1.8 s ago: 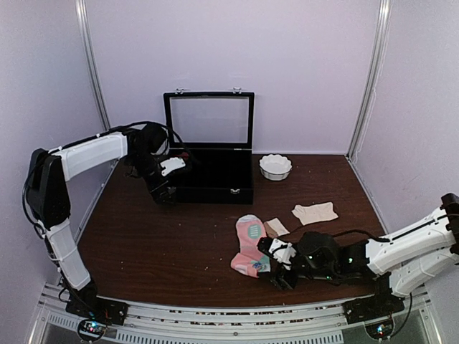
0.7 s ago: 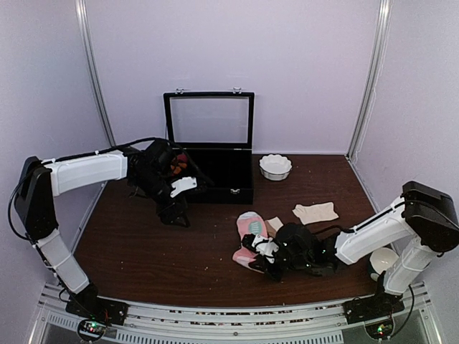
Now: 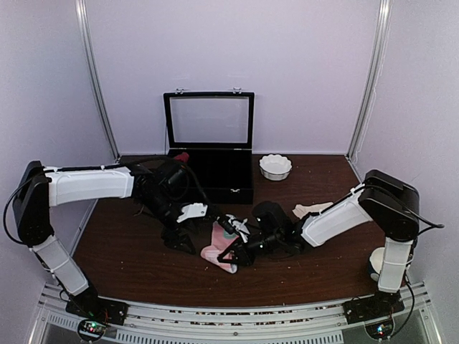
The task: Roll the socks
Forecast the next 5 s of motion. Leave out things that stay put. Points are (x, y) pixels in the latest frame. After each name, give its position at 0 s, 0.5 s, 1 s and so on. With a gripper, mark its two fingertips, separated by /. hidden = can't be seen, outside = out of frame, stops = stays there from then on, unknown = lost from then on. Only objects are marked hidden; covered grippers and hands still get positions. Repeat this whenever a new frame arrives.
pink sock with teal patches: (224, 246) (229, 250) (229, 250) (233, 251) (236, 254) (232, 250) (231, 249) (230, 248) (228, 247) (227, 248) (229, 244)
left gripper: (189, 252)/(195, 253) (208, 267)/(214, 264) (215, 265)/(221, 263) (224, 268)/(228, 267) (223, 271)/(227, 270) (221, 267)/(224, 266) (220, 267)/(224, 265) (218, 266)/(223, 264) (212, 262)/(219, 259) (193, 234)/(199, 234) (196, 252)/(202, 252)
right gripper: (218, 258)/(221, 262) (224, 264)/(226, 269) (225, 264)/(227, 268) (239, 265)/(243, 270) (257, 285)/(276, 294) (248, 290)/(265, 298) (221, 287)/(240, 293) (212, 278)/(231, 286) (216, 272)/(236, 280) (224, 269)/(231, 274) (225, 258)/(228, 262)

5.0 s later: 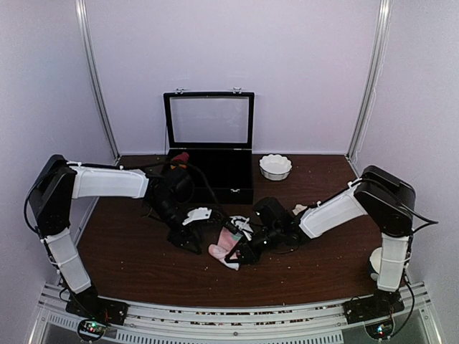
left gripper: (195, 252)/(201, 252) (216, 255)/(221, 254) (220, 254)/(224, 253) (227, 261)/(230, 259) (226, 261)/(229, 259) (223, 258)/(226, 256) (221, 256)/(225, 254) (219, 255)/(223, 253) (213, 250)/(217, 248) (203, 241)/(207, 240) (197, 239)/(202, 238)
right gripper: (225, 258)/(228, 262) (225, 255)/(228, 259) (227, 255)/(230, 259) (232, 254)/(235, 259) (244, 268)/(254, 277) (252, 295)/(269, 304) (252, 277)/(266, 284) (238, 272)/(252, 279) (228, 267)/(242, 273) (225, 260)/(238, 267) (223, 255)/(234, 261)

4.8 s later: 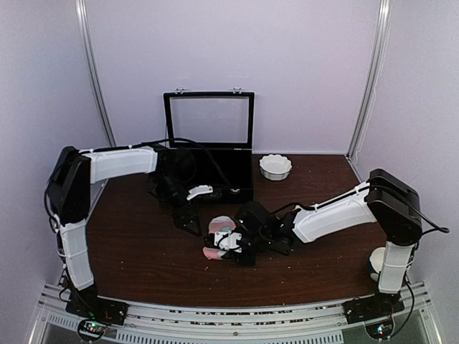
pink sock with teal patches: (220, 239) (221, 241) (223, 242) (224, 243) (227, 243) (229, 243) (230, 242) (228, 239) (227, 239) (223, 242) (220, 241)
left gripper: (196, 236)/(200, 234) (199, 246)/(205, 244) (202, 256)/(209, 254) (209, 257)/(215, 255) (217, 254)/(222, 253) (221, 254)/(225, 252) (221, 253)/(226, 251) (220, 250)/(224, 248) (220, 250)/(224, 248) (216, 249)/(220, 247) (209, 246)/(214, 244)
right gripper: (223, 256)/(235, 262) (222, 254)/(230, 259) (221, 252)/(225, 256) (221, 250)/(224, 255) (228, 251)/(231, 256) (238, 255)/(244, 260) (253, 257)/(266, 264) (265, 242)/(284, 258) (249, 273)/(263, 280) (231, 262)/(244, 269) (226, 259)/(239, 268)

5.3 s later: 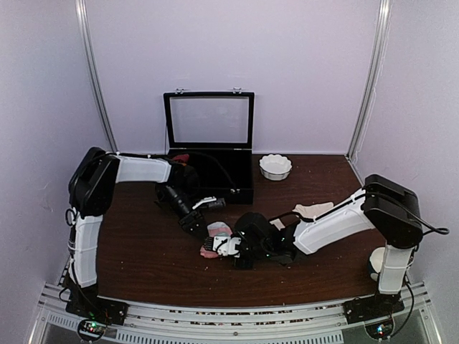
pink sock with teal patches: (217, 240) (214, 239) (215, 239) (219, 244) (222, 248) (223, 251) (225, 253) (228, 253) (230, 253) (233, 254) (225, 253)
left gripper: (205, 244)/(210, 241) (186, 237)/(192, 236) (192, 250)/(198, 248) (203, 258)/(209, 255) (207, 256)/(214, 254) (210, 259)/(216, 257) (213, 261)/(218, 259) (219, 260)/(223, 258) (224, 258)/(229, 256) (229, 257)/(233, 254) (222, 256)/(226, 254)
right gripper: (224, 257)/(237, 267) (217, 247)/(222, 251) (216, 243)/(219, 247) (219, 245)/(222, 250) (223, 250)/(225, 255) (223, 252)/(226, 257) (225, 255)/(228, 259) (234, 258)/(239, 263) (244, 261)/(250, 266) (254, 263)/(262, 270) (263, 258)/(280, 275)

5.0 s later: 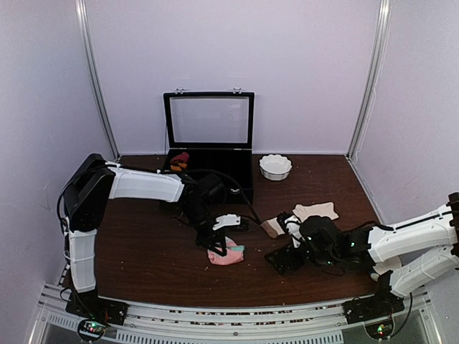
pink sock with teal patches: (225, 253) (225, 253) (224, 253) (222, 253) (221, 254) (220, 254) (219, 254) (216, 255) (212, 255) (207, 254) (207, 254)
left gripper: (222, 256)/(226, 254) (222, 256)/(225, 254) (220, 256)/(224, 254) (219, 256)/(223, 254) (218, 257)/(221, 255) (217, 258)/(221, 255) (216, 258)/(220, 256) (214, 258)/(217, 256) (206, 251)/(210, 249) (195, 238)/(199, 236) (198, 244)/(203, 241)
right gripper: (265, 257)/(280, 273) (247, 269)/(266, 283) (231, 264)/(243, 274) (237, 261)/(251, 272) (246, 258)/(261, 271) (245, 258)/(263, 271) (229, 262)/(247, 271) (221, 261)/(237, 266) (216, 261)/(230, 265) (212, 260)/(225, 265) (211, 260)/(223, 267)

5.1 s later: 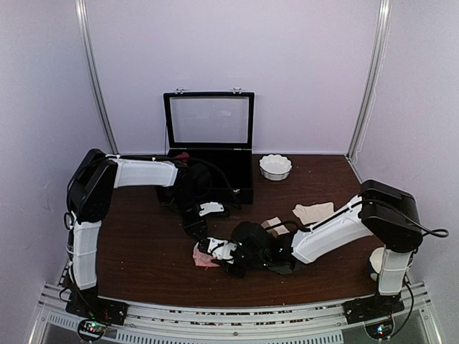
pink sock with teal patches: (208, 254) (203, 256) (199, 257) (195, 259) (195, 259) (202, 258) (206, 239) (204, 225) (200, 223) (197, 224) (199, 218)
left gripper: (201, 244)/(206, 241) (189, 238)/(195, 236) (176, 233)/(183, 231) (168, 235)/(175, 234) (174, 273)/(181, 269) (187, 264)/(194, 262) (195, 242)/(200, 240) (195, 226)/(199, 224) (192, 222)/(196, 220) (190, 221)/(194, 219) (191, 216)/(195, 214)
right gripper: (212, 261)/(224, 267) (206, 261)/(215, 267) (201, 261)/(206, 266) (198, 261)/(201, 265) (203, 259)/(213, 267) (211, 257)/(221, 263) (225, 238)/(242, 248) (223, 211)/(245, 227) (212, 206)/(229, 219) (205, 213)/(214, 219) (204, 207)/(212, 213)

